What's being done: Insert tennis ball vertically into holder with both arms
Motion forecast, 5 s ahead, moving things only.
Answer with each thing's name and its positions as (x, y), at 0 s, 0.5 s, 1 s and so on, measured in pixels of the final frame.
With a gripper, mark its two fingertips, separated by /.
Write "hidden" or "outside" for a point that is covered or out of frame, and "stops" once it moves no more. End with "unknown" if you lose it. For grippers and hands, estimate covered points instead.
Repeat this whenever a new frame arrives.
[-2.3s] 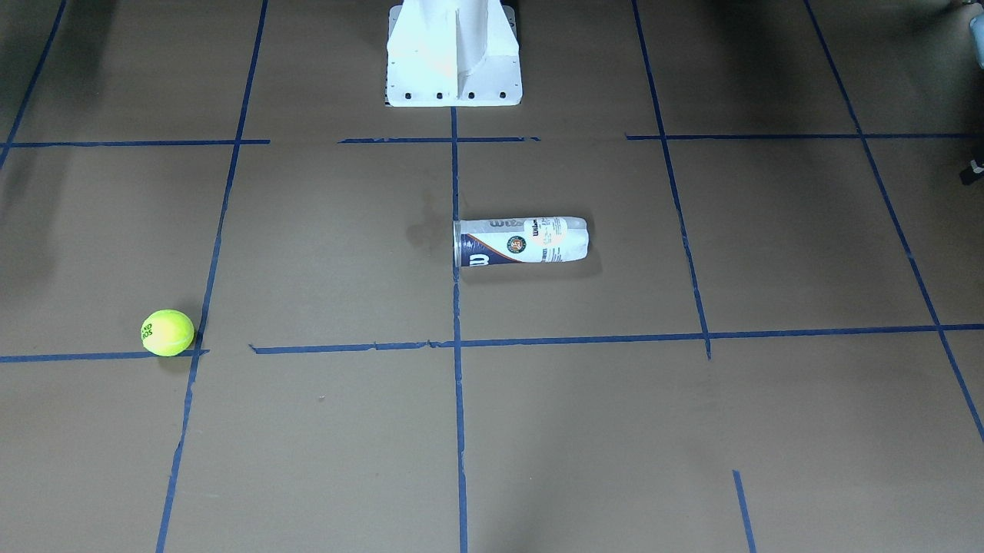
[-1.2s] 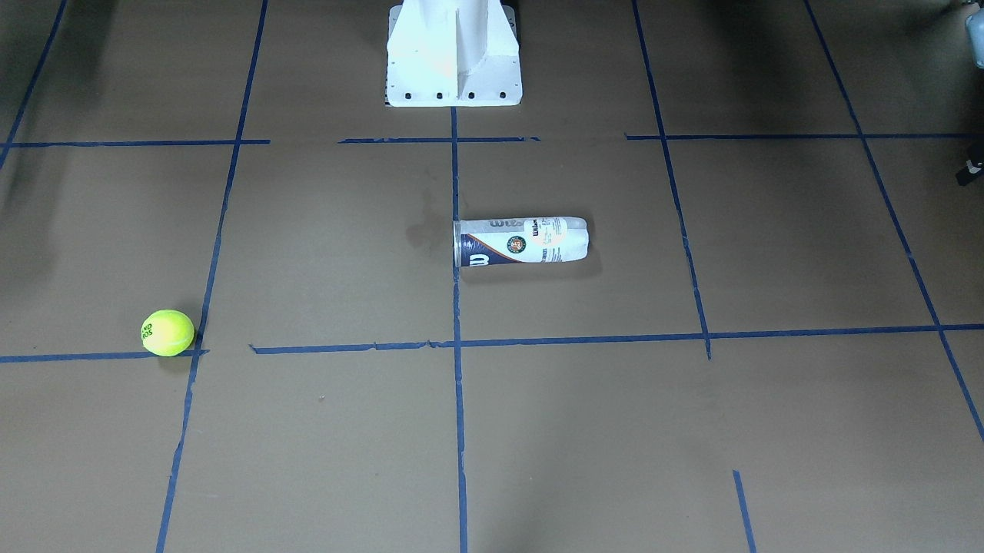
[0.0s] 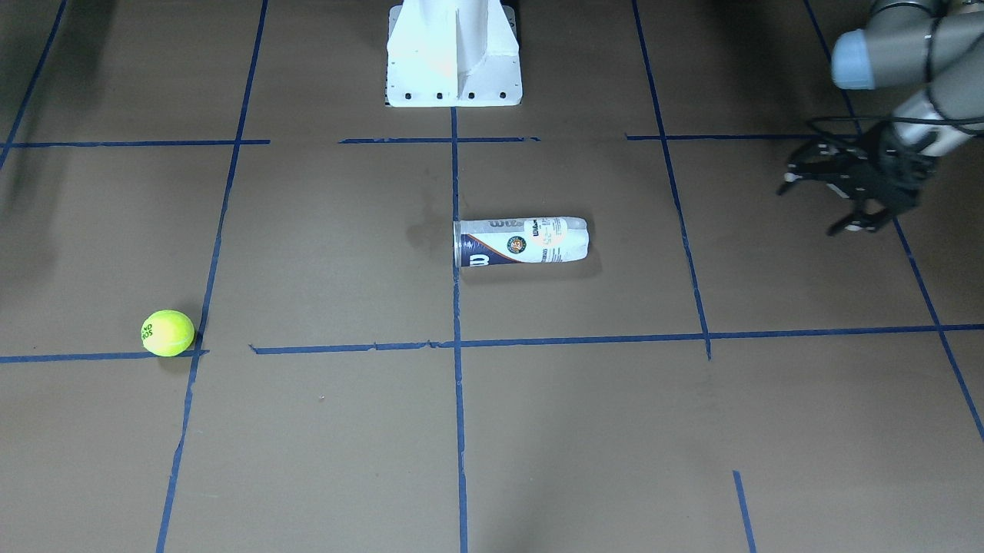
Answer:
robot's left gripper: (821, 231)/(775, 193) (672, 219)/(636, 175) (614, 228)/(588, 181) (570, 238)/(551, 191) (526, 238)/(512, 193) (484, 254)/(475, 212) (476, 250)/(470, 209) (467, 252)/(462, 212) (471, 257)/(467, 217) (476, 264)/(472, 224) (479, 270)/(475, 231)

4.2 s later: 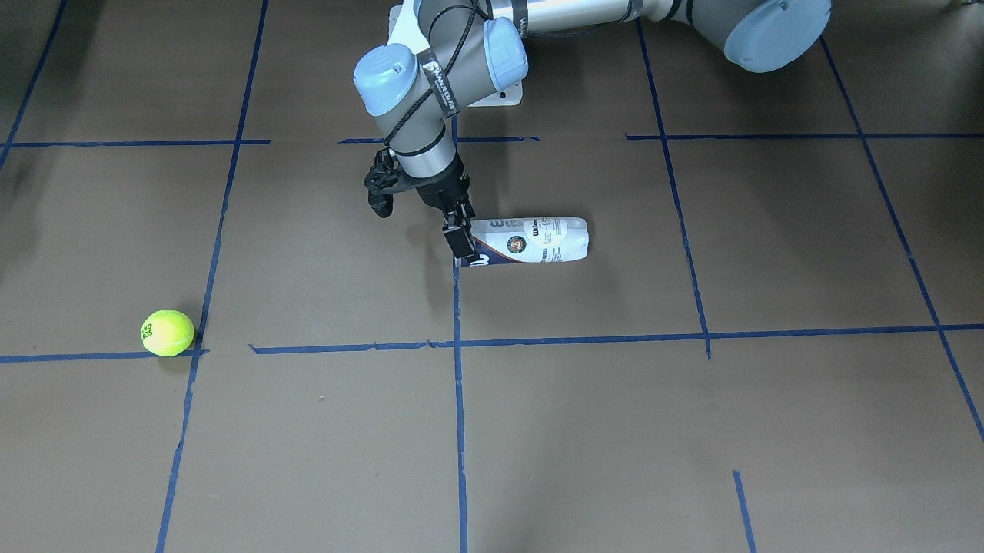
tennis ball can: (521, 241) (522, 239) (522, 238) (521, 238) (517, 243) (484, 229) (446, 219) (426, 210) (417, 202) (439, 220) (447, 225)
robot's left gripper: (474, 260)/(470, 220) (478, 267)/(474, 228) (479, 268)/(475, 230) (480, 265)/(477, 233) (470, 269)/(468, 241) (437, 252)/(435, 224) (399, 229)/(392, 202) (390, 215)/(369, 181) (406, 203)/(382, 164) (434, 230)/(411, 191) (444, 226)/(423, 188)
robot's right gripper: outside outside outside outside outside outside outside outside outside outside (16, 280)/outside

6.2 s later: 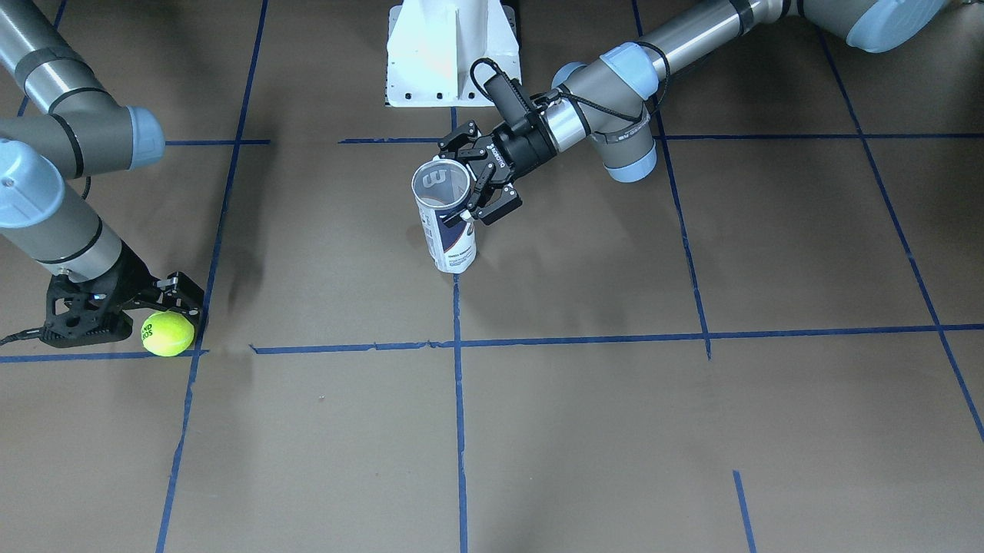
yellow tennis ball: (168, 332) (168, 332) (168, 332) (186, 324) (242, 294) (363, 229) (447, 180) (447, 169) (446, 191) hidden hidden
robot's right gripper: (198, 321)/(137, 329) (196, 327)/(135, 335) (203, 336)/(146, 344) (188, 338)/(144, 347) (285, 303)/(237, 306) (436, 228)/(387, 231) (480, 188)/(432, 191) (476, 178)/(430, 180) (472, 177)/(424, 178) (479, 171)/(413, 173) (357, 221)/(290, 223)

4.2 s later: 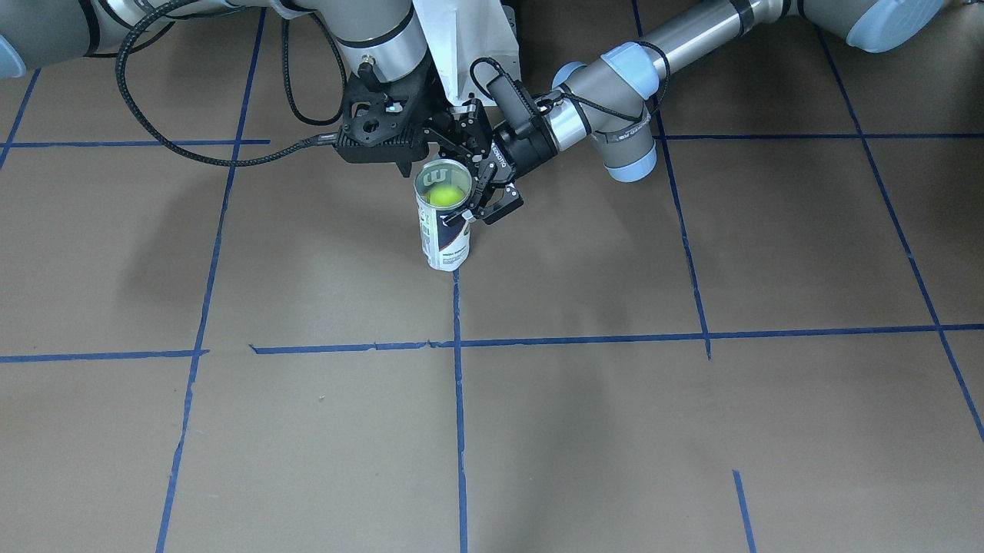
robot's right gripper: (474, 176)/(419, 177) (457, 182)/(391, 182) (278, 250)/(207, 255) (96, 340)/(15, 349) outside outside outside outside outside outside (28, 439)/outside

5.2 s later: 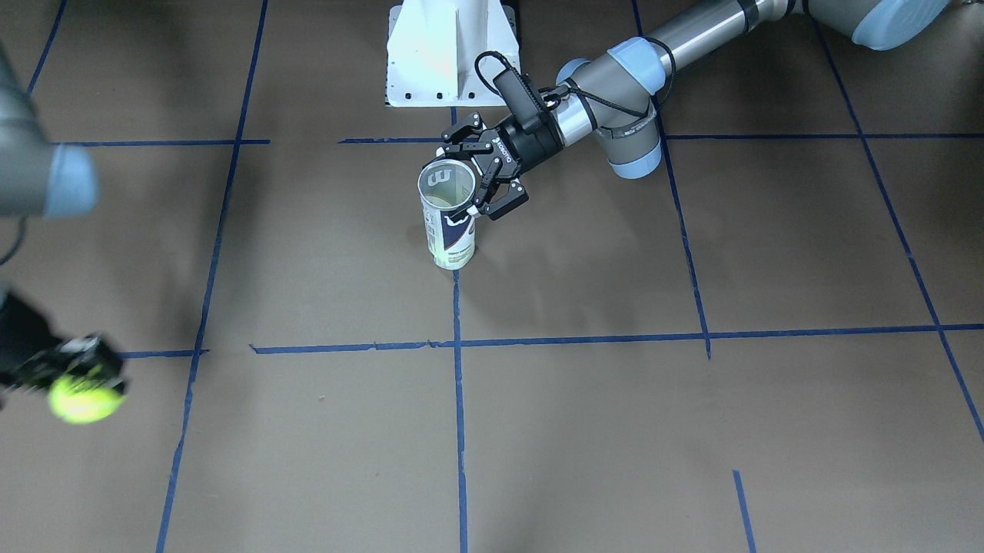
yellow tennis ball: (86, 393) (294, 232) (395, 172) (442, 164) (446, 186) (449, 207) stops
robot's left gripper: (447, 218)/(425, 178) (449, 219)/(425, 175) (450, 219)/(425, 174) (451, 219)/(426, 174) (451, 219)/(426, 174) (451, 219)/(426, 174) (485, 214)/(456, 166) (524, 192)/(493, 145) (596, 228)/(556, 184) (716, 301)/(657, 267) (860, 336)/(789, 318)
robot's right gripper: (125, 392)/(74, 397) (346, 214)/(301, 215) (442, 167)/(397, 168) (471, 171)/(427, 172) (482, 178)/(432, 179) (488, 171)/(425, 173) (421, 199)/(354, 200) (306, 239)/(236, 240) (136, 283)/(57, 290) outside outside

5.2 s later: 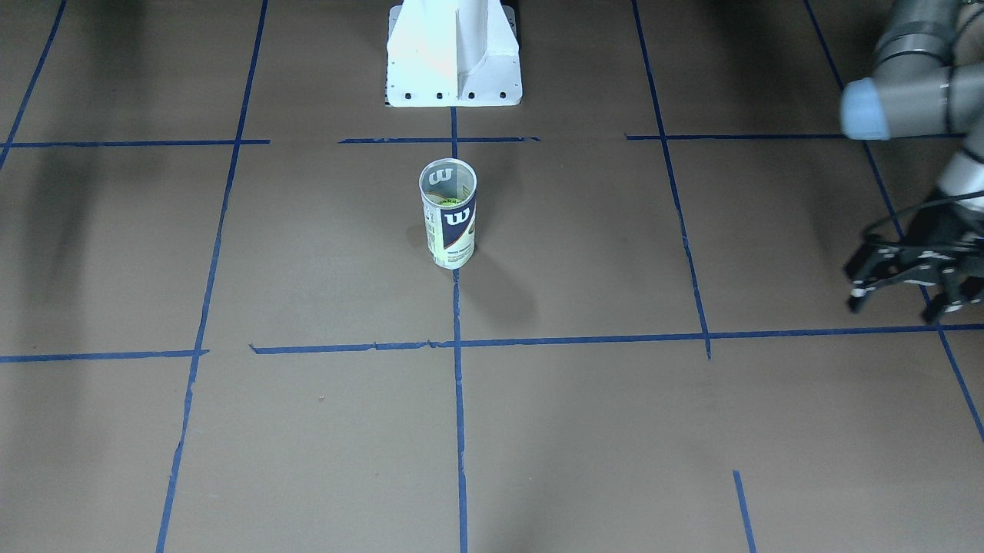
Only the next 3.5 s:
robot's left gripper: (923, 323)/(854, 311) outside/(969, 260) outside outside/(981, 203) outside/(967, 199) outside/(970, 198) outside/(972, 206) outside/(969, 199)

